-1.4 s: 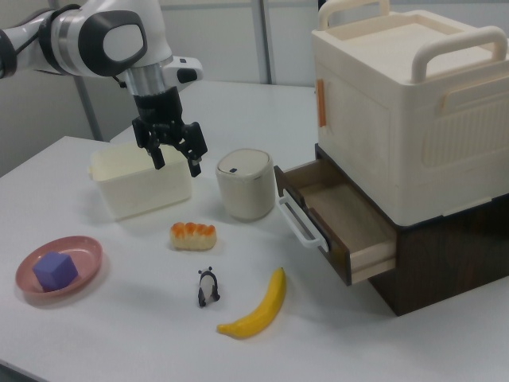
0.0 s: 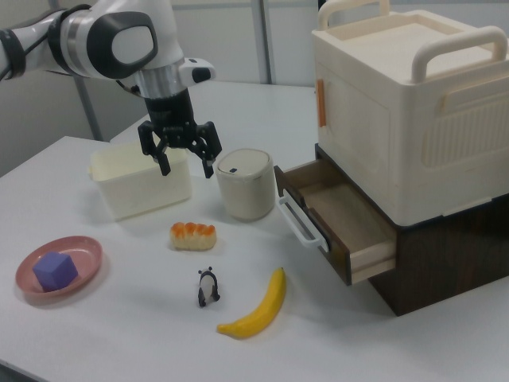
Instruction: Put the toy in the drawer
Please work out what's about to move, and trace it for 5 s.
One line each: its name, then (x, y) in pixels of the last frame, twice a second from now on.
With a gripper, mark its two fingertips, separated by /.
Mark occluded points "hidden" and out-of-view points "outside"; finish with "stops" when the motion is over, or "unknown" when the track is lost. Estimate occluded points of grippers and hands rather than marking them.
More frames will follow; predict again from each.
black and white panda toy: (208, 286) (208, 286) (208, 286) (208, 286) (209, 258) (211, 224) (252, 222) (295, 221) (338, 220) (342, 222) (344, 224)
gripper: (210, 176)/(170, 175) (216, 220)/(173, 222) (220, 261)/(178, 264) (225, 283)/(187, 286) (217, 288)/(201, 289) (221, 231)/(205, 234) (246, 162)/(229, 168) (317, 164)/(302, 173) (339, 167)/(314, 186) (316, 166)/(288, 180) (250, 169)/(217, 168)

